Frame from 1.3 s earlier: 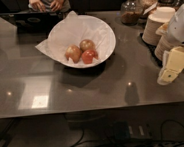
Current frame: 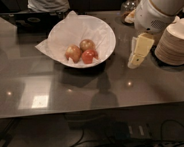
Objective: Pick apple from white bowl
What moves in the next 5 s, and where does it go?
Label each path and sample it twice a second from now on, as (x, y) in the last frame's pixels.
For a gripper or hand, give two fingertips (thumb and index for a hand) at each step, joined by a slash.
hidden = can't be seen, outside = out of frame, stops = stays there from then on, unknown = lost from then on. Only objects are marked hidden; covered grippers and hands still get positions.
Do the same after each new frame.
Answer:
robot gripper: (131, 67)/(126, 20) (122, 65)/(117, 20) (113, 64)/(108, 19) (101, 61)/(97, 22) (89, 55)/(87, 27) (84, 55)/(80, 27) (79, 56)/(74, 29) (77, 57)/(70, 31) (76, 56)/(71, 34) (76, 56)/(71, 37) (75, 59)/(70, 39)

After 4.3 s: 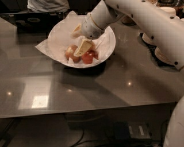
yellow-red apple: (73, 54) (73, 54) (73, 53) (73, 53) (73, 53) (74, 54) (74, 54) (73, 52) (73, 48) (72, 38) (79, 33)
robot gripper: (76, 55)/(71, 36) (75, 58)/(71, 38) (74, 61)/(70, 41) (75, 61)/(69, 43) (75, 62)/(69, 45) (76, 63)/(69, 48) (76, 62)/(69, 48) (75, 61)/(68, 46) (71, 57)/(68, 41) (71, 50)/(67, 32) (78, 46)/(72, 26)
human hand on the left: outside outside outside outside outside outside outside outside (41, 7)/(41, 11) (44, 8)/(45, 12) (45, 8)/(47, 11)
human hand on the right: outside outside outside outside outside outside outside outside (49, 7)/(49, 9) (51, 9)/(51, 12) (51, 9)/(50, 12)

